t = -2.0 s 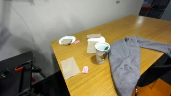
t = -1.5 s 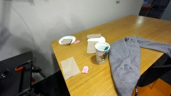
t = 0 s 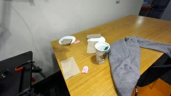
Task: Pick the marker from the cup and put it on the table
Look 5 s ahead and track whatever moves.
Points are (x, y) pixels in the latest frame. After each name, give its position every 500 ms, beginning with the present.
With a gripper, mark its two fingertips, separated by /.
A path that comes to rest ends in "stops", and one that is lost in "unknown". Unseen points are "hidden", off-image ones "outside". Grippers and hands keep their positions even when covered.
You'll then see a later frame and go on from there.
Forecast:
gripper: outside (85, 9)/(81, 7) (92, 23)/(87, 19) (93, 36)/(90, 29) (93, 42)/(90, 34) (93, 42)/(90, 34) (94, 43)/(91, 35) (98, 45)/(95, 39) (102, 46)/(99, 42) (104, 47)/(102, 43) (104, 47)/(102, 44)

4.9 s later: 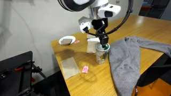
green-capped marker: (103, 54) (103, 54) (103, 54) hidden hidden hidden hidden (103, 50) (103, 42) (103, 31) (99, 23)
gripper: (104, 47)/(102, 44) (105, 49)/(103, 46) (105, 50)/(103, 47) (105, 51)/(103, 48) (106, 51)/(104, 48) (106, 50)/(105, 49) (106, 49)/(105, 48) (105, 46)/(104, 45) (105, 38)/(104, 37) (107, 25)/(106, 24) (103, 14)/(102, 13)

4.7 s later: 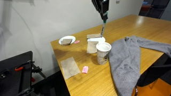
green-capped marker: (104, 25) (94, 21) (83, 24) (74, 31) (68, 38) (66, 40) (67, 42) (69, 45) (71, 46) hidden hidden
gripper: (106, 19)/(105, 18) (98, 12)/(97, 12) (85, 17)/(84, 16) (75, 27)/(75, 25) (68, 35)/(69, 34) (68, 36)/(68, 35) (69, 39)/(69, 37) (70, 45)/(70, 43) (72, 47)/(73, 45) (71, 47)/(72, 45) (73, 48)/(74, 47)

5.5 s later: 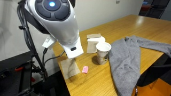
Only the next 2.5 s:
gripper: (75, 51)/(75, 50) (75, 54)/(77, 49) (72, 55)/(76, 44) (67, 49)/(71, 38) (63, 37)/(67, 26) (58, 29)/(61, 18)

